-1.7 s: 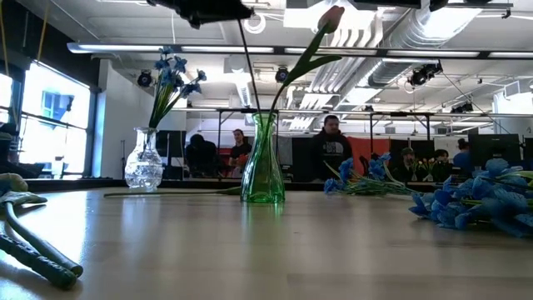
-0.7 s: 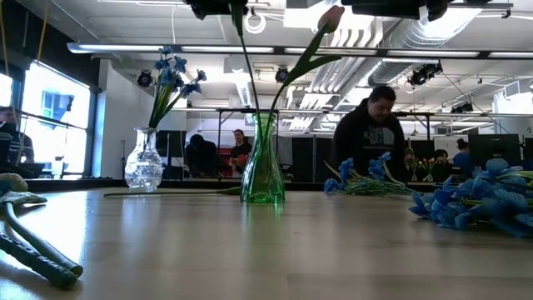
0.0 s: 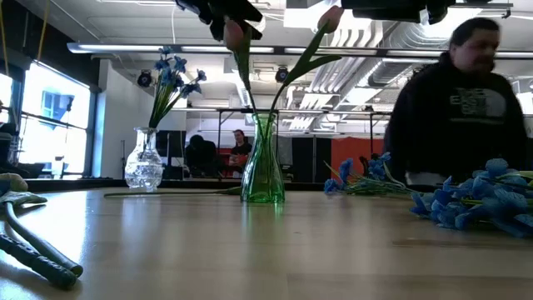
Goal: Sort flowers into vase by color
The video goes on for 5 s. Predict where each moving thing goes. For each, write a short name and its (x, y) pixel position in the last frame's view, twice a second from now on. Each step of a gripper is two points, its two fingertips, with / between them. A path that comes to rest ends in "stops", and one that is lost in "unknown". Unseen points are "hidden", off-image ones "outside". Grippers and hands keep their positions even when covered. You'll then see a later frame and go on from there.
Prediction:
short pink tulip: (249, 88) (257, 101) (261, 107) stops
blue flower bunch: (8, 238) (8, 238) (12, 228) (18, 212) (24, 196) (37, 189) (54, 187) (71, 185) (85, 184) (106, 146) (121, 65)
yellowish tulip: (23, 213) (23, 213) (32, 212) (46, 209) (61, 206) (82, 202) (107, 197) (132, 193) (137, 193) (149, 194) (154, 195)
light pink tulip: (198, 191) (198, 191) (198, 191) (198, 191) (198, 191) (206, 190) (220, 189) (233, 188) stops
robot's left gripper: (261, 37)/(261, 21) outside (120, 4)/outside outside outside (57, 158)/(39, 179) (21, 129)/(43, 140) (42, 187)/(75, 189) (60, 200)/(74, 201) (61, 175)/(61, 175) (128, 71)/(128, 71)
robot's right gripper: (343, 4)/(354, 13) (342, 5)/(352, 13) (320, 7)/(328, 17) (316, 38)/(323, 42) (315, 44)/(321, 49) (315, 45)/(321, 51) (321, 63)/(326, 68) (323, 67)/(328, 71) (323, 67)/(328, 72) (324, 72)/(329, 76) (322, 62)/(324, 70)

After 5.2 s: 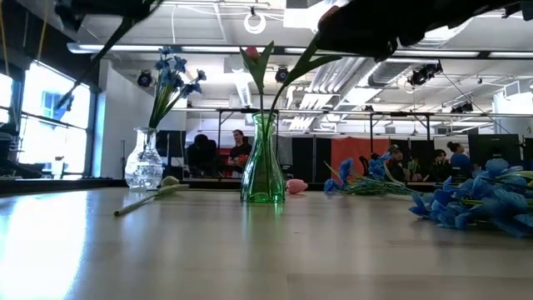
blue flower bunch: (125, 27) hidden hidden hidden hidden hidden hidden hidden hidden hidden (146, 21)
robot's left gripper: (149, 13)/(149, 13) outside outside outside outside outside outside outside outside outside (163, 26)/(163, 26)
robot's right gripper: (318, 31)/(316, 46) (290, 9)/(284, 29) outside outside/(258, 1) (259, 12)/(259, 13) (258, 12)/(258, 12) (258, 15)/(258, 15) (259, 25)/(259, 25) (260, 32)/(260, 32) (272, 34)/(274, 45) (284, 33)/(285, 49)

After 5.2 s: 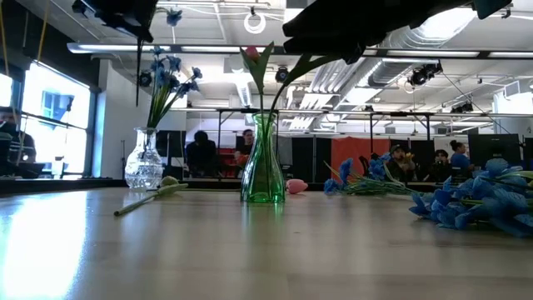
blue flower bunch: (146, 21) (155, 37) (159, 43) (157, 53) (158, 71) (158, 76) (157, 78) (156, 88) (155, 93) stops
robot's left gripper: (151, 38)/(151, 38) (149, 70)/(149, 70) (160, 69)/(160, 69) (164, 75)/(164, 75) (158, 94)/(162, 94) (145, 86)/(154, 86) (147, 83)/(152, 82) (146, 99)/(147, 99) (140, 90)/(149, 89) (128, 48)/(139, 44) (128, 9)/outside
robot's right gripper: (284, 34)/(285, 49) (284, 34)/(286, 49) (284, 34)/(286, 49) (282, 31)/(285, 46) (282, 31)/(285, 46) (282, 31)/(285, 46) (282, 31)/(285, 47) (282, 31)/(285, 46) (282, 31)/(285, 47) (282, 31)/(285, 47) (327, 37)/(323, 54)

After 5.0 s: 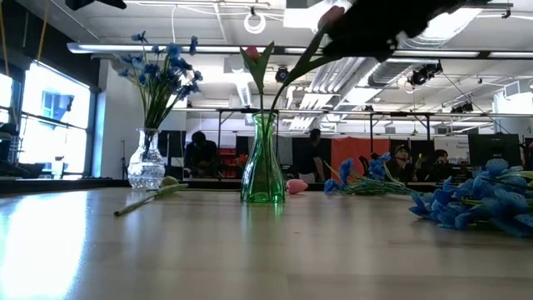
yellowish tulip: (153, 195) (153, 195) (153, 195) (153, 195) (153, 195) (152, 195) (145, 188) (145, 143) (182, 53) (224, 3) (249, 3)
robot's left gripper: (128, 9)/outside outside (152, 85)/(155, 69) (160, 180)/(177, 177) (151, 171)/(168, 171) (146, 195)/(163, 195) (154, 197)/(154, 197) (171, 131)/(171, 131) (203, 30)/(203, 30) outside outside
robot's right gripper: (327, 37)/(323, 54) (399, 45)/(391, 62) (381, 113)/(384, 122) (367, 111)/(371, 121) (363, 109)/(368, 119) (362, 108)/(367, 118) (362, 106)/(366, 117) (361, 106)/(366, 117) (357, 97)/(360, 108) (349, 23)/(340, 46) outside/(256, 1)

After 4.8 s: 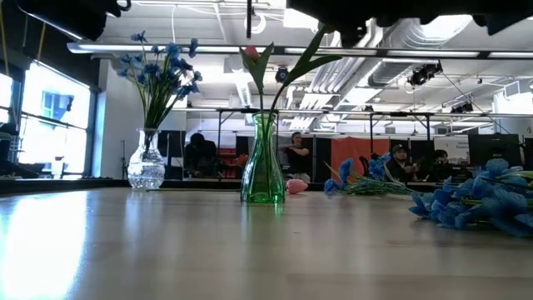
yellowish tulip: (249, 2) (249, 4) (257, 16) (270, 30) (272, 35) (272, 35) (269, 34) (257, 32) (246, 29) (252, 48) (258, 42)
robot's left gripper: outside outside outside outside outside outside outside outside outside (252, 14)/(252, 14) outside
robot's right gripper: outside/(290, 4) outside (255, 16)/(255, 17) (269, 68)/(269, 68) (270, 68)/(270, 68) (270, 69)/(270, 69) (269, 70)/(269, 70) (272, 74)/(273, 76) (333, 98)/(336, 99) stops

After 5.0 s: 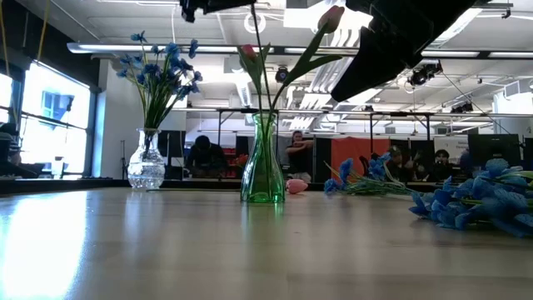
yellowish tulip: (258, 42) (255, 43) (256, 53) (251, 73) (247, 83) stops
blue flower bunch: (371, 179) (371, 179) (371, 179) (371, 179) (371, 179) (371, 179) (371, 179) (371, 179) (371, 179) (366, 180) (358, 180)
robot's left gripper: outside (255, 7)/(255, 7) (254, 18)/(254, 18) (258, 36)/(262, 31) (249, 5)/outside outside (142, 28)/(139, 17) (124, 87)/(124, 82) (127, 88)/(129, 84) stops
robot's right gripper: (332, 98)/(336, 99) (331, 96)/(335, 98) (331, 96)/(335, 98) (330, 95)/(334, 97) (330, 95)/(334, 97) (338, 103)/(341, 104) (437, 148)/(432, 146) (473, 145)/(472, 138) (416, 165)/(426, 165) (407, 191)/(416, 189) (407, 200)/(407, 200)

